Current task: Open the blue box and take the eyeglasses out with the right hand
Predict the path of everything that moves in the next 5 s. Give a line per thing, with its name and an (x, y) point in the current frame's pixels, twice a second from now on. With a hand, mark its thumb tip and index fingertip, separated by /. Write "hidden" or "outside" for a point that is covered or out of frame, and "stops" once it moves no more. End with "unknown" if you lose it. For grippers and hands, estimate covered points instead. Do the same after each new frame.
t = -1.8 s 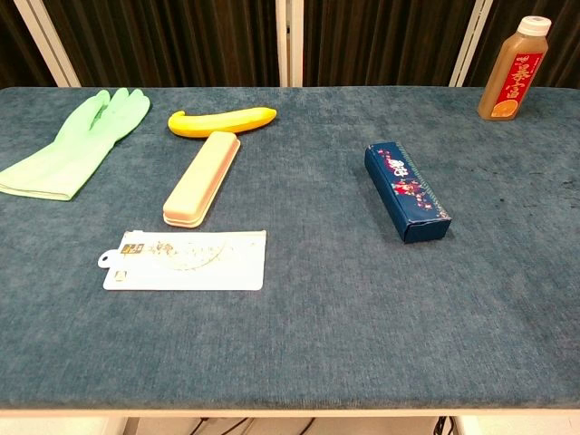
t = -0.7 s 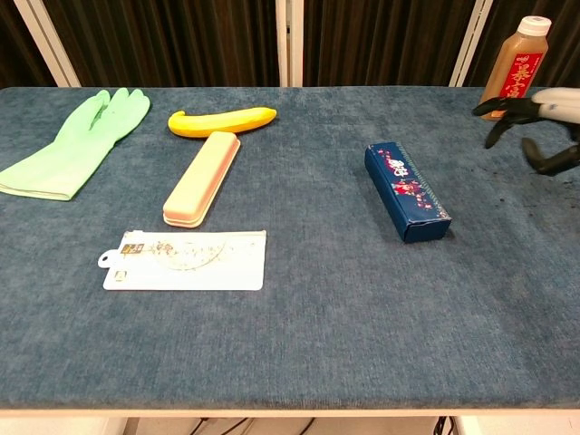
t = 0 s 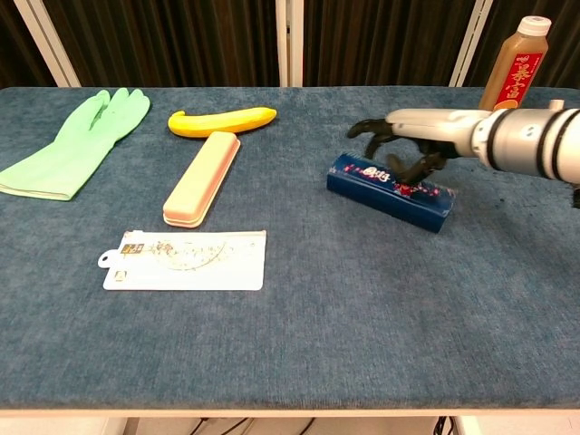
blue box: (391, 191) (384, 194) (384, 194) (384, 194) (388, 193) (396, 192) (394, 193) (394, 194) (360, 195) (339, 196) (362, 195)
wire-rimmed eyeglasses: hidden hidden hidden hidden hidden hidden hidden hidden hidden (333, 201) (349, 195)
right hand: (391, 158)/(368, 158) (377, 195)/(350, 160) (387, 196)/(363, 166) (392, 194)/(372, 169) (390, 182)/(375, 166) (395, 161)/(381, 148) (457, 159)/(424, 109) (466, 208)/(401, 137) (393, 225)/(339, 170) (328, 223)/(290, 190) (322, 189)/(302, 178)

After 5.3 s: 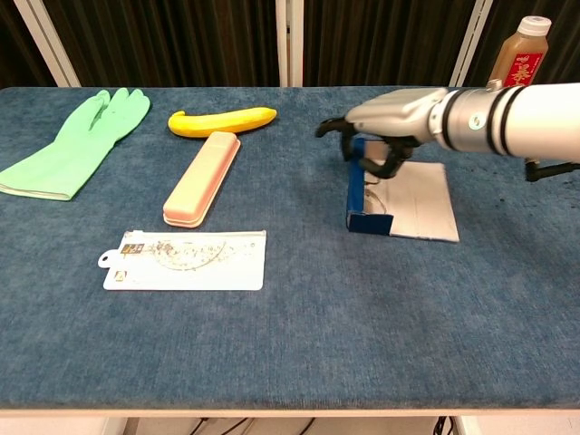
blue box: (397, 195) (418, 208) (396, 204) (366, 193) (372, 198) (377, 204) (378, 204) (381, 204) (378, 190) (367, 176) (375, 166)
wire-rimmed eyeglasses: (372, 187) (394, 189) (376, 184) (351, 175) (358, 178) (364, 181) (365, 181) (366, 181) (362, 168) (354, 155) (365, 159)
right hand: (361, 162)/(347, 159) (405, 180)/(381, 153) (370, 175)/(350, 148) (347, 166)/(335, 144) (371, 169)/(363, 153) (375, 170)/(367, 157) (369, 169)/(361, 157) (369, 166)/(361, 158) (364, 152)/(362, 142) (355, 134)/(356, 123) (363, 124)/(364, 113)

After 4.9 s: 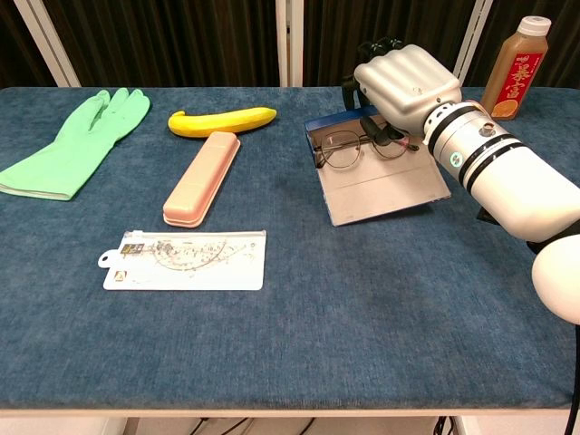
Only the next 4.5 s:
blue box: (375, 163) (374, 178) stops
wire-rimmed eyeglasses: (365, 147) (366, 208) (367, 211) (367, 211) (362, 216) (360, 218) (361, 216) (345, 205) (282, 267) (276, 267)
right hand: (363, 121)/(364, 109) (363, 139)/(365, 130) (362, 153)/(347, 108) (379, 195)/(356, 173) (374, 219)/(352, 200) (368, 220)/(355, 210) (366, 212)/(360, 209) (350, 201)/(344, 199) (284, 256)/(275, 256) (356, 195)/(315, 147)

